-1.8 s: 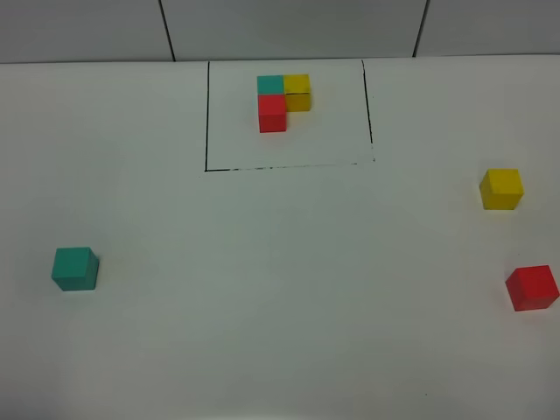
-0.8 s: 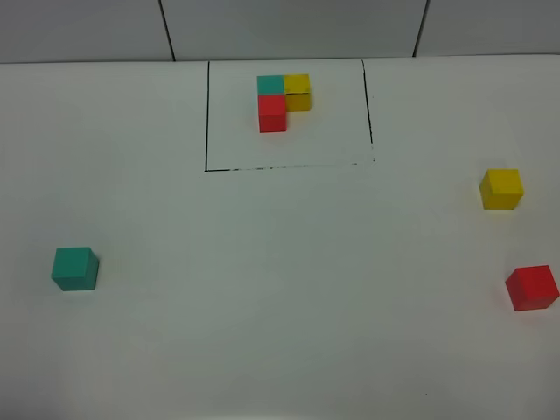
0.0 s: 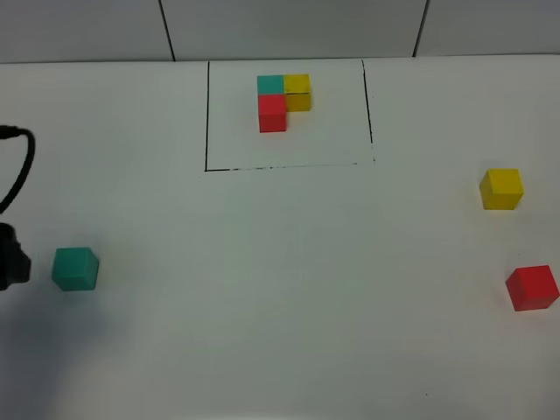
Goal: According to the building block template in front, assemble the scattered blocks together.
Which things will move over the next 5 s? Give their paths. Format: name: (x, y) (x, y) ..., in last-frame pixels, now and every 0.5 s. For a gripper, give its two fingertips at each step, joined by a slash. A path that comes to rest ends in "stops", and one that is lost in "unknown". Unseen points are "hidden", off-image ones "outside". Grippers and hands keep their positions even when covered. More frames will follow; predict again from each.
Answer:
teal cube: (75, 269) (75, 269) (75, 269) (75, 269) (75, 269) (119, 239) (173, 211) (223, 204) (272, 198) (308, 194) (308, 197)
left gripper: (0, 287)/(23, 281) (9, 284)/(50, 278) (17, 281)/(78, 275) (26, 278)/(106, 272) (49, 285)/(97, 281) (100, 249)/(135, 255) (157, 216)/(186, 226) (211, 218)/(230, 212) (266, 221)/(274, 198) (304, 223)/(306, 189) (305, 225)/(307, 191)

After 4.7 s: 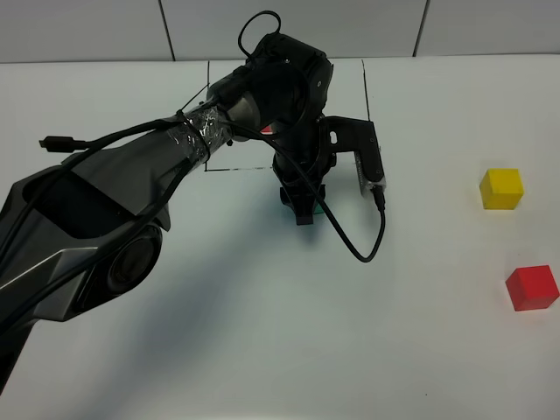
left gripper: (304, 223)/(306, 189) (306, 226)/(307, 192) (304, 228)/(308, 193) (306, 228)/(311, 186) (315, 207)/(322, 164) (269, 130)/(280, 102) (164, 73)/(170, 45) (88, 139)/(67, 130) outside outside outside

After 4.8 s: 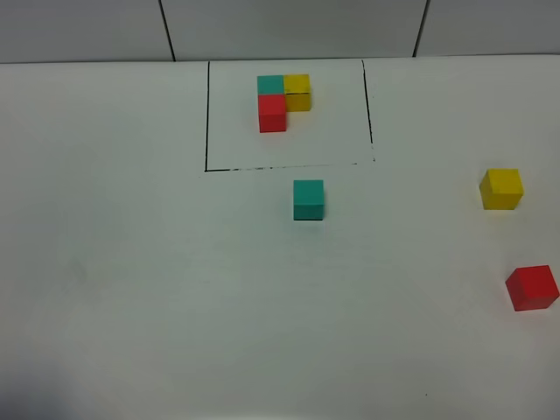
right gripper: outside outside outside outside outside outside outside outside (511, 202)/(558, 200) (475, 184)/(557, 178) (471, 195)/(550, 192)

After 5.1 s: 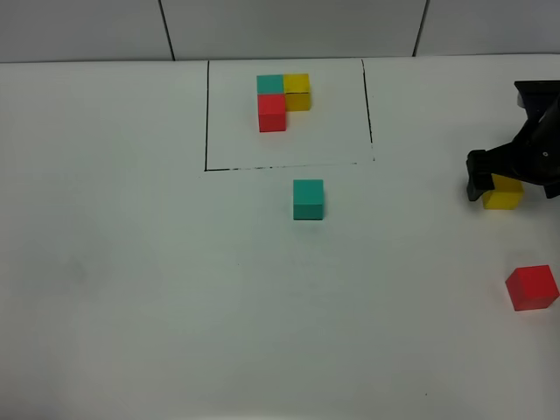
yellow cube: (501, 189) (501, 189) (503, 190) (445, 168) (386, 188) (357, 200) (354, 199) (348, 199) (342, 199) (340, 199) (336, 199)
right gripper: (472, 199)/(549, 197) (468, 198)/(543, 196) (484, 211)/(528, 210) (435, 193)/(462, 172) (393, 216)/(398, 184) (373, 229)/(367, 193) (372, 227)/(364, 192) (368, 228)/(359, 192) (362, 229)/(354, 192) stops

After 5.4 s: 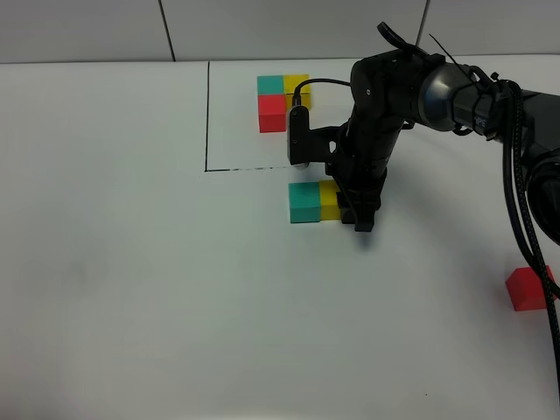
red cube: (532, 288) (532, 288) (532, 288) (532, 288) (532, 288) (532, 288) (532, 288) (532, 288) (532, 288) (517, 284) (485, 273)
right gripper: (360, 229)/(348, 192) (357, 229)/(347, 192) (358, 228)/(347, 192) (364, 227)/(363, 182) (404, 232)/(420, 187) (469, 242)/(519, 212) (505, 269)/(558, 256) (504, 293)/(558, 286) (494, 305)/(558, 299) (485, 303)/(544, 299) (464, 291)/(508, 290)

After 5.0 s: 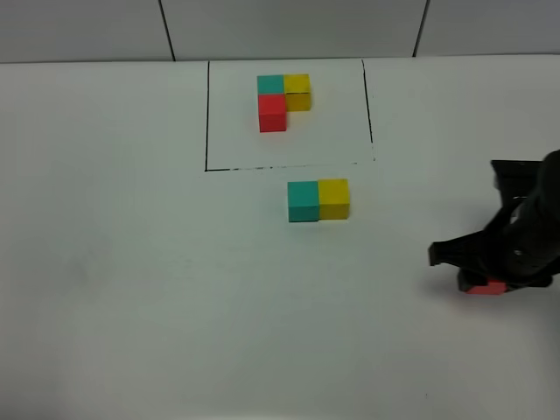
red cube: (485, 273) (375, 260) (293, 248) (301, 242) (304, 236) (306, 230) stops
right gripper: (464, 291)/(508, 290) (355, 277)/(396, 277) (275, 265)/(312, 265) (283, 261)/(319, 260) (286, 255)/(322, 253) (288, 249)/(324, 247) (289, 246)/(324, 244) (289, 246)/(324, 244) (287, 245)/(325, 242) (281, 245)/(330, 238) (277, 245)/(337, 236)

